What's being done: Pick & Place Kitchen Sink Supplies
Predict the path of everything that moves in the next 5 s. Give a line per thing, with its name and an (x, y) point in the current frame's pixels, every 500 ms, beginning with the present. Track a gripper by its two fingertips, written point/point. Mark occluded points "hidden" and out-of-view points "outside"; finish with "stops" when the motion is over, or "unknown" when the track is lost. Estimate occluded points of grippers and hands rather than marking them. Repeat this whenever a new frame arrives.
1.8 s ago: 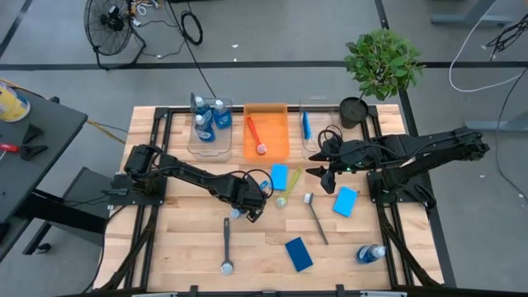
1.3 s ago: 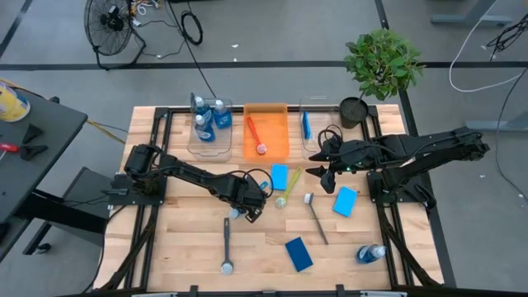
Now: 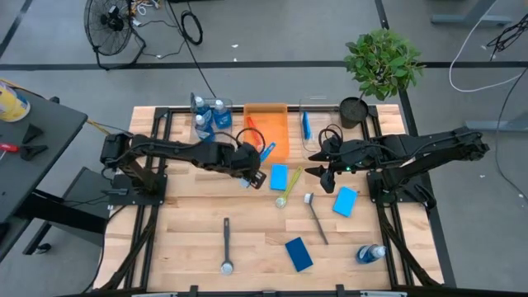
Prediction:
blue dish brush: (258, 165) (262, 141) (260, 119) (259, 113) (262, 118) (267, 118) (271, 118) (272, 123) (273, 127) (275, 131) (276, 134)
robot's left gripper: (254, 170)/(256, 171) (259, 145)/(261, 147) (255, 125)/(257, 126) (255, 118)/(257, 120) (260, 125)/(263, 126) (268, 123)/(270, 123) (270, 124)/(272, 124) (273, 130)/(275, 130) (272, 131)/(278, 131) (274, 134)/(281, 135) (281, 143)/(286, 148)

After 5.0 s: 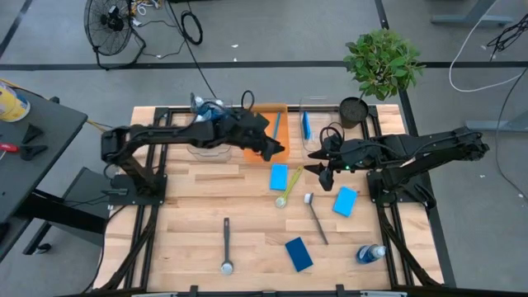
robot's left gripper: (281, 143)/(286, 148) (275, 166)/(273, 176) (255, 209)/(247, 219) (243, 226)/(233, 236) (230, 234)/(219, 243) (226, 245)/(213, 248) (233, 242)/(222, 245) (234, 248)/(223, 250) (235, 248)/(224, 249) (234, 249)/(223, 249) (229, 249)/(224, 249)
robot's right gripper: (304, 167)/(308, 156) (304, 169)/(308, 159) (304, 169)/(308, 159) (304, 169)/(308, 159) (304, 169)/(308, 159) (305, 173)/(308, 163) (308, 187)/(308, 175) (312, 192)/(312, 179) stops

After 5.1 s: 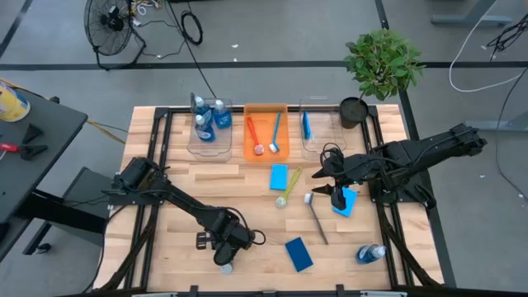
gray dish brush: (226, 247) (229, 246) (243, 227) (259, 186) (265, 146) (265, 119) (266, 115) (265, 115) (265, 116) (266, 120) (266, 127)
robot's left gripper: (229, 249)/(225, 249) (229, 245)/(227, 246) (242, 228)/(239, 229) (254, 189)/(251, 191) (261, 144)/(258, 146) (264, 116)/(262, 119) (267, 113)/(266, 116) (267, 117)/(268, 119) (267, 113)/(269, 114) (266, 117)/(269, 117) (266, 125)/(270, 125)
robot's right gripper: (312, 191)/(312, 178) (312, 190)/(312, 178) (312, 191)/(312, 177) (313, 191)/(312, 177) (312, 191)/(312, 177) (311, 185)/(312, 172) (309, 176)/(312, 164) stops

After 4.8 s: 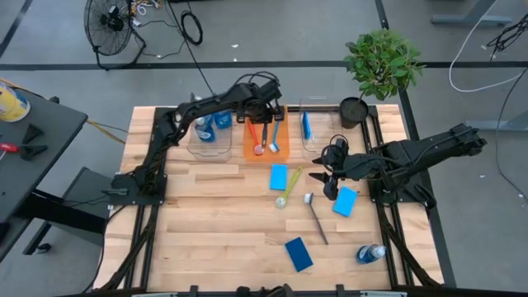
robot's left gripper: (266, 122)/(269, 122) (266, 125)/(272, 125) (265, 125)/(275, 126) (274, 125)/(282, 130) (279, 128)/(285, 136) (281, 143)/(283, 154) (275, 152)/(277, 165) (275, 153)/(277, 166) (259, 154)/(261, 167) (225, 149)/(227, 164) (224, 149)/(226, 164)
robot's right gripper: (309, 174)/(313, 162) (309, 174)/(313, 162) (309, 174)/(313, 162) (309, 174)/(313, 162) (312, 187)/(313, 174) (318, 209)/(314, 196) (312, 220)/(312, 208) (309, 221)/(315, 212) stops

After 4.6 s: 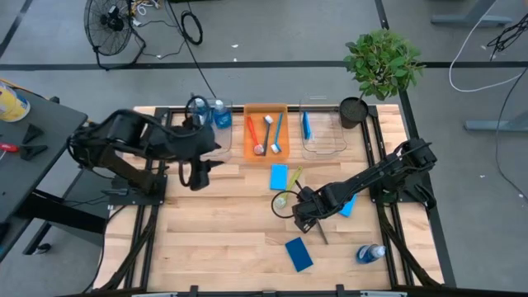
gray dish brush: (316, 217) (316, 217) (316, 217) (316, 217) (316, 217) (316, 217) (316, 217) (316, 218) (317, 218) (308, 208) (293, 193)
robot's left gripper: (221, 148)/(223, 163) (232, 153)/(234, 168) (236, 157)/(237, 171) (205, 150)/(205, 163) (170, 145)/(169, 157) (143, 135)/(141, 147) (136, 133)/(134, 145) (139, 143)/(137, 155) (140, 147)/(140, 159) (140, 147)/(139, 161) (140, 150)/(138, 164)
robot's right gripper: (307, 218)/(315, 210) (307, 219)/(315, 211) (307, 221)/(315, 213) (308, 221)/(316, 213) (308, 220)/(316, 213) (309, 221)/(318, 214) (311, 219)/(316, 216) (313, 218)/(314, 217) (313, 218)/(314, 218) (311, 214)/(311, 213) (294, 196)/(295, 196)

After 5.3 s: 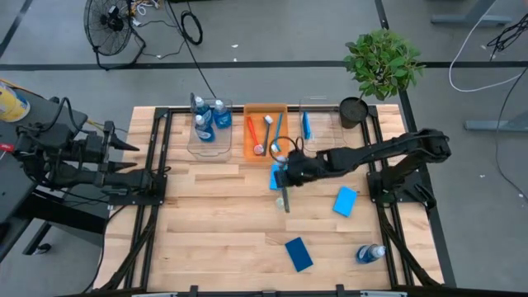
gray dish brush: (284, 183) (274, 159) (276, 146) (275, 124) (274, 113) (275, 115) (274, 112) (273, 110) (271, 110) stops
robot's right gripper: (280, 181)/(280, 180) (270, 158)/(270, 158) (272, 145)/(273, 145) (271, 122)/(271, 122) (273, 108)/(273, 108) (272, 114)/(273, 114) (269, 110)/(269, 110) (270, 107)/(270, 107) (268, 109)/(269, 109) (267, 114)/(267, 113) (268, 115)/(268, 114)

